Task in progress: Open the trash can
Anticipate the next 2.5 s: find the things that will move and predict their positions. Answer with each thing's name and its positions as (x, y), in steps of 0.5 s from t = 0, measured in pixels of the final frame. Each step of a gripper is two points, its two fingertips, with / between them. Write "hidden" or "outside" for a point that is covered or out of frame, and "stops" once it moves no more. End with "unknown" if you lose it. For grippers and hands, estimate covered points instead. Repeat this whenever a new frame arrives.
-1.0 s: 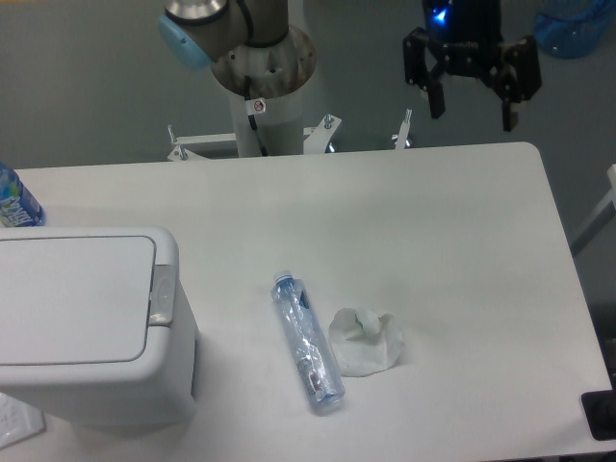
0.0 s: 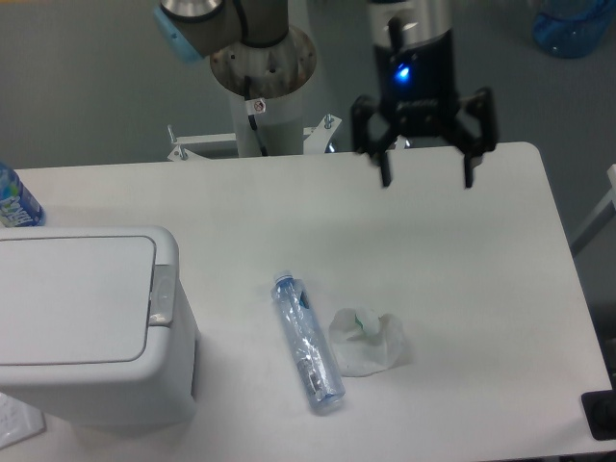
gripper: (469, 184)/(393, 184) (371, 242)/(295, 247) (295, 282)/(217, 288) (258, 295)/(181, 299) (251, 298)/(174, 301) (252, 301)/(176, 305)

